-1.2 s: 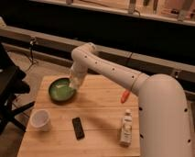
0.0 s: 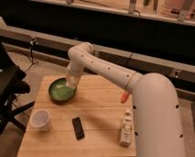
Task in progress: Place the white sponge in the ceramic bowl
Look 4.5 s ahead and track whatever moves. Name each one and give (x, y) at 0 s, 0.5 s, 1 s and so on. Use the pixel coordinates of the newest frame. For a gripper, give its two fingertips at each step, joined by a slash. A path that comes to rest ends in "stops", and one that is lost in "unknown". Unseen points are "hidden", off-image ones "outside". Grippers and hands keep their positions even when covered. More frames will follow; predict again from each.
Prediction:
white sponge: (71, 82) (70, 82) (69, 81) (70, 81) (70, 81) (69, 80) (69, 80) (68, 79) (67, 79) (65, 85)
robot's right gripper: (72, 85)/(67, 83) (71, 84)/(66, 82) (70, 84)/(66, 82) (70, 83)/(66, 82) (70, 83)/(65, 81) (70, 83)/(65, 81) (70, 83)/(65, 81) (71, 83)/(62, 80) (73, 84)/(60, 79) (75, 84)/(59, 78)

